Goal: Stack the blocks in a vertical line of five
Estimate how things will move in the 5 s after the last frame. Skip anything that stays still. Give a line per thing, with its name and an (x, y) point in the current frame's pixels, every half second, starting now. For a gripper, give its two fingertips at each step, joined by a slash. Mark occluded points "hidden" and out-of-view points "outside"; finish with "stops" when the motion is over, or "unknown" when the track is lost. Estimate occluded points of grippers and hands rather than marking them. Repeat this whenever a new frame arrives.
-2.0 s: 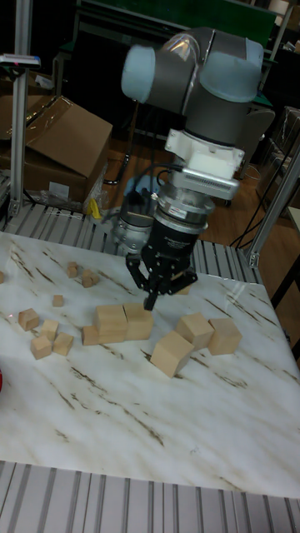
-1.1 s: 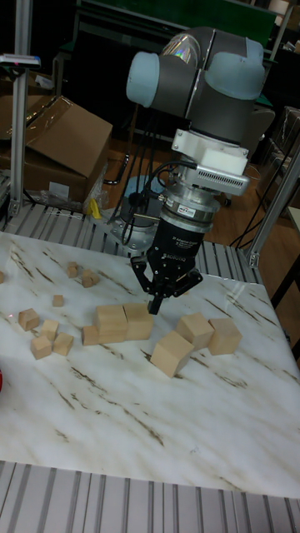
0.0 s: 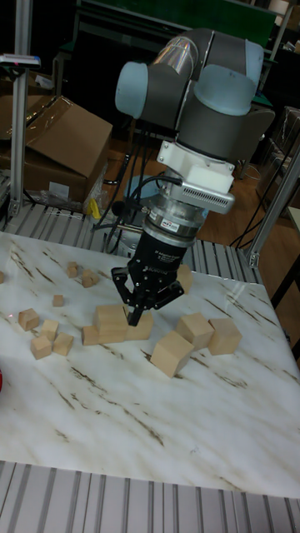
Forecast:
black two-finger gripper: (131, 324)/(135, 325) (128, 321)/(132, 322) (132, 320)/(136, 321) (140, 321)/(143, 322) (141, 319)/(144, 320) (140, 318)/(144, 319) (137, 316)/(141, 316) (135, 314)/(139, 315) (138, 312)/(142, 313) (141, 312)/(145, 313) (145, 316)/(149, 316)

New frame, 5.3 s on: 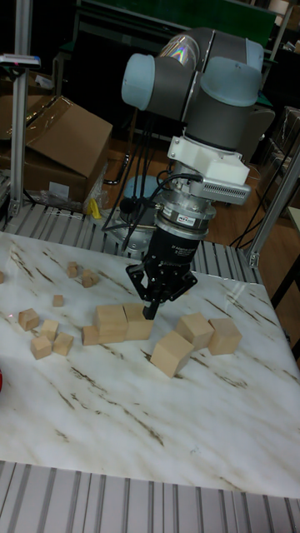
black two-finger gripper: (147, 318)/(151, 318) (150, 315)/(153, 316) (153, 312)/(156, 313) (156, 309)/(159, 310) (140, 306)/(144, 307) (125, 303)/(129, 304) (117, 303)/(121, 302) (122, 308)/(125, 303) (127, 313)/(129, 303) (117, 321)/(117, 298) (117, 333)/(111, 302)

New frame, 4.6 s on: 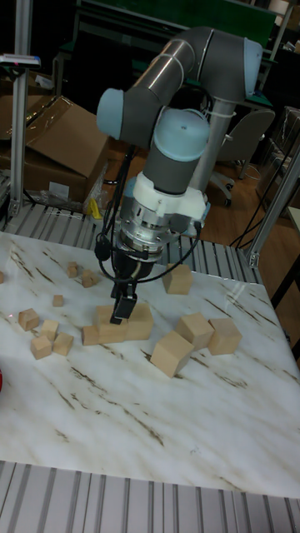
large wooden cube: (111, 324) (111, 324) (111, 324) (111, 325) (111, 326) (111, 325) (111, 324) (112, 332) (113, 341) (113, 348) (111, 362)
medium wooden cube: (90, 335) (90, 335) (90, 335) (90, 335) (90, 335) (87, 335) (85, 335) stops
black two-finger gripper: (115, 322)/(115, 297) (118, 335)/(110, 304) (117, 339)/(109, 307) (115, 340)/(108, 310) (112, 342)/(108, 312) (110, 338)/(110, 313) (108, 334)/(111, 314) (108, 344)/(112, 322) (108, 353)/(113, 331) (108, 361)/(113, 337) (105, 375)/(111, 350)

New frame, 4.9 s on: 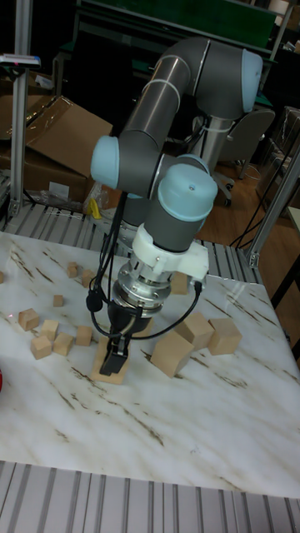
large wooden cube: (111, 360) (112, 367) (115, 366) (117, 366) (115, 366) (113, 367) stops
black two-finger gripper: (105, 374)/(111, 349) (106, 380)/(112, 356) (109, 380)/(115, 355) (111, 378)/(117, 353) (108, 376)/(114, 348) (105, 374)/(110, 342) (105, 369)/(110, 335) (122, 352)/(126, 319) (138, 335)/(142, 304) (148, 326)/(150, 296) (148, 329)/(146, 299)

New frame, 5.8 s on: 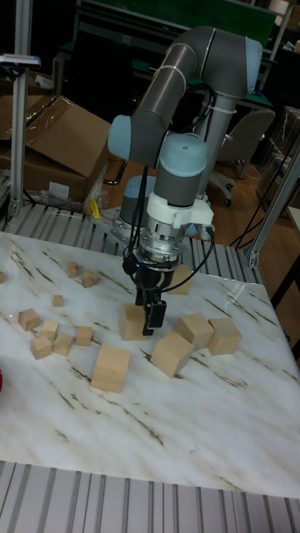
large wooden cube: (137, 321) (136, 323) (136, 323) (134, 321) (133, 319) (133, 319) (132, 320) (131, 322) (131, 317) (131, 312) (130, 307)
black two-finger gripper: (148, 334)/(140, 305) (146, 338)/(140, 309) (143, 335)/(138, 307) (143, 332)/(139, 304) (143, 330)/(140, 302) (142, 331)/(142, 305) (141, 332)/(144, 308) (139, 333)/(143, 314) (138, 328)/(142, 309) (137, 323)/(142, 304) (136, 318)/(141, 299)

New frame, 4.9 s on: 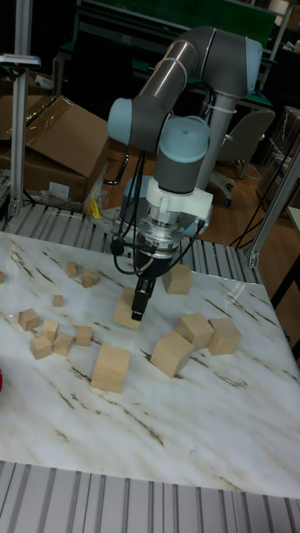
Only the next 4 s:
large wooden cube: (131, 308) (126, 303) (122, 298) (119, 308) (116, 322) (115, 336) (117, 346) (120, 346) (123, 346)
black two-finger gripper: (136, 319)/(142, 300) (132, 315)/(138, 295) (127, 311)/(134, 291) (125, 322)/(132, 301) (123, 337)/(130, 314) (123, 351)/(130, 327) (125, 362)/(132, 337) (129, 362)/(135, 336) (132, 362)/(137, 336)

